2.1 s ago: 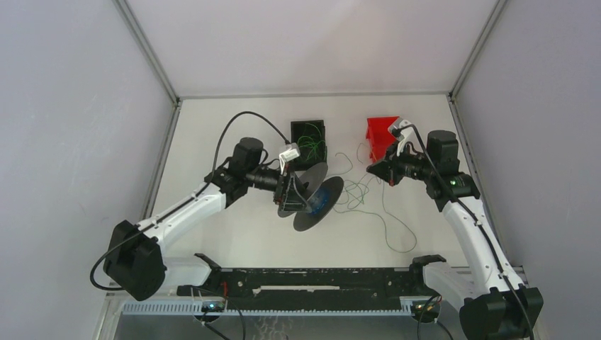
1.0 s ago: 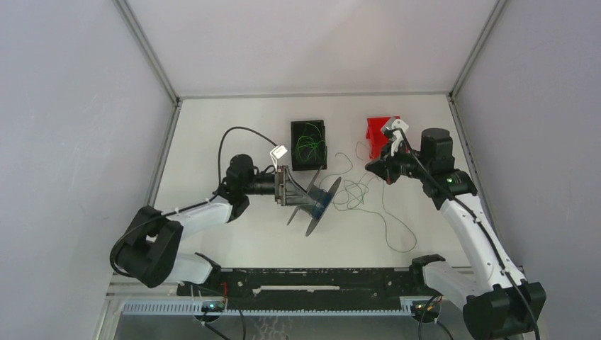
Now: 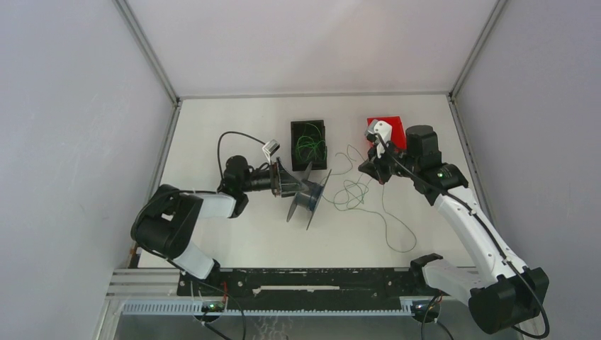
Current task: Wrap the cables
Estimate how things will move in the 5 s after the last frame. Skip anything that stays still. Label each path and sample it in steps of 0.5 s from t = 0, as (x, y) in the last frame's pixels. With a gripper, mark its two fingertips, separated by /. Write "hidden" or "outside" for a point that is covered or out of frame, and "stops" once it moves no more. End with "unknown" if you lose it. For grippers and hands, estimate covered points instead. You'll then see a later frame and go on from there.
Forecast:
dark grey cable spool: (309, 195) (308, 195) (308, 193) (309, 193) (309, 192) (309, 189) (309, 187) stops
robot's left gripper: (307, 190)/(309, 187) (305, 191)/(307, 188) (302, 193)/(306, 190) (298, 191)/(304, 191) (291, 180)/(300, 187) (291, 177)/(301, 192) (290, 172)/(301, 186) (286, 170)/(298, 186) (290, 163)/(302, 182) (291, 166)/(306, 180) (294, 160)/(310, 172)
robot's right gripper: (359, 168)/(359, 168) (359, 166)/(359, 166) (357, 167)/(357, 167) (352, 168)/(352, 168) (331, 167)/(331, 167) (321, 177)/(321, 177) stops

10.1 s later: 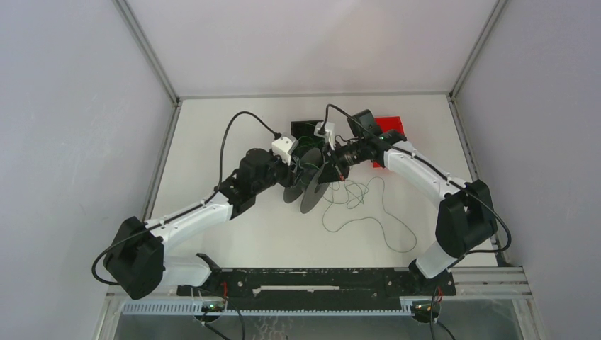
dark grey cable spool: (306, 180) (306, 181) (306, 181) (305, 181) (305, 181) (304, 181) (299, 180) (293, 174) stops
robot's left gripper: (298, 164)/(306, 170) (300, 166)/(304, 168) (299, 166)/(304, 169) (301, 168)/(304, 169) (302, 168)/(302, 168) (301, 168)/(301, 168) (295, 169)/(295, 169) (285, 157)/(285, 157) stops
robot's right gripper: (317, 183)/(317, 183) (318, 180)/(318, 180) (317, 180)/(317, 180) (316, 182)/(316, 182) (316, 181)/(316, 181) (317, 180)/(317, 180) (319, 181)/(322, 176) (315, 185)/(318, 175) (310, 187)/(314, 170) (313, 175)/(313, 175) (332, 143)/(332, 143)

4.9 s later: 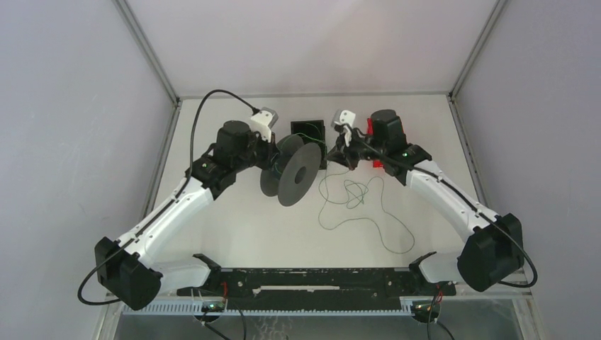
dark grey cable spool: (290, 170) (295, 171) (292, 156) (282, 140) (273, 132) (270, 129) (265, 126) (254, 125) (250, 127) (262, 137) (274, 150)
thin green cable: (353, 197) (353, 193) (353, 200) (350, 203) (346, 203) (344, 202) (342, 200) (339, 199) (335, 196) (337, 191) (342, 185)
robot's left gripper: (282, 153)/(282, 153) (285, 153)/(285, 153) (278, 138)/(278, 138) (264, 128)/(264, 128) (253, 120)/(253, 120) (249, 117)/(249, 117) (246, 116)/(246, 116) (231, 115)/(231, 115) (235, 115)/(235, 115) (248, 121)/(248, 121) (267, 134)/(267, 134)
robot's right gripper: (326, 157)/(326, 157) (338, 146)/(338, 146) (324, 161)/(324, 161) (312, 175)/(312, 175) (308, 189)/(312, 183) (299, 196)/(307, 192) (297, 204)/(300, 202) (294, 217)/(294, 217) (285, 210)/(285, 210) (286, 172)/(286, 172) (296, 142)/(296, 142)

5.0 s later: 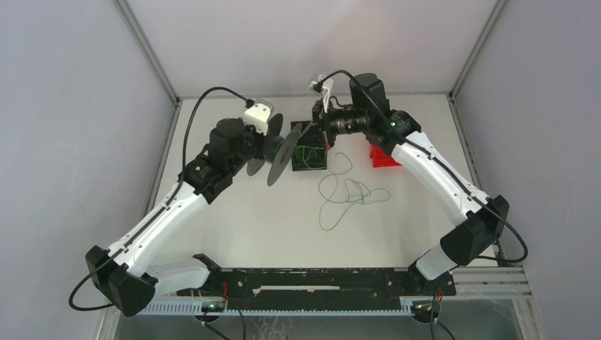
dark grey cable spool: (273, 150) (283, 154) (287, 158) (287, 155) (277, 144) (265, 133) (258, 130) (260, 135) (262, 140) (266, 146) (271, 152)
thin green cable: (342, 185) (346, 185) (347, 185) (347, 187) (338, 189) (329, 192) (325, 192) (321, 191) (317, 190) (319, 183) (316, 187)
robot's left gripper: (267, 134)/(267, 134) (276, 137)/(276, 137) (280, 140)/(280, 140) (276, 138)/(276, 138) (266, 127)/(266, 127) (247, 118)/(247, 118) (232, 116)/(232, 116) (231, 118)/(231, 118) (245, 122)/(245, 122) (255, 126)/(255, 126) (267, 135)/(267, 135)
robot's right gripper: (296, 143)/(296, 143) (315, 124)/(315, 124) (323, 133)/(323, 133) (319, 154)/(319, 154) (313, 170)/(313, 169) (307, 184)/(307, 184) (293, 203)/(293, 203) (276, 206)/(276, 206) (263, 181)/(263, 181) (276, 151)/(276, 151) (290, 131)/(290, 131)

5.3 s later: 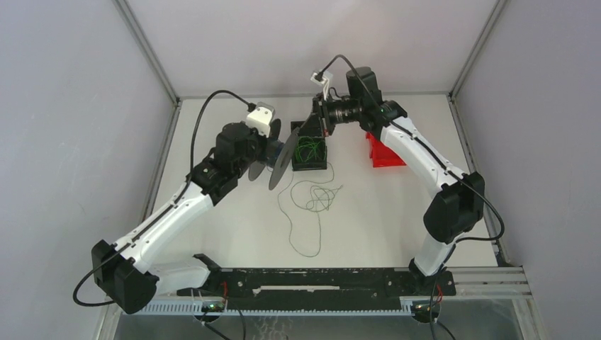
dark grey cable spool: (273, 154) (263, 143) (255, 132) (252, 129) (248, 125) (245, 122) (254, 133) (266, 146) (275, 153) (275, 155) (273, 150)
thin green cable: (310, 196) (315, 200) (317, 200) (315, 199) (311, 198) (308, 198) (310, 194) (315, 186) (319, 179) (318, 180) (315, 185)
robot's left gripper: (268, 136)/(268, 136) (250, 129)/(250, 129) (240, 111)/(240, 111) (238, 114)/(238, 114) (228, 107)/(228, 107) (228, 107)/(228, 107) (241, 117)/(241, 117) (258, 132)/(258, 132) (269, 135)/(269, 135) (267, 136)/(267, 136) (262, 130)/(262, 130)
robot's right gripper: (298, 133)/(298, 133) (303, 181)/(307, 176) (286, 200)/(293, 194) (283, 209)/(290, 203) (285, 213)/(285, 213) (280, 229)/(280, 229) (262, 205)/(262, 205) (281, 146)/(281, 146) (307, 119)/(307, 119) (314, 139)/(314, 139) (307, 158)/(307, 158)

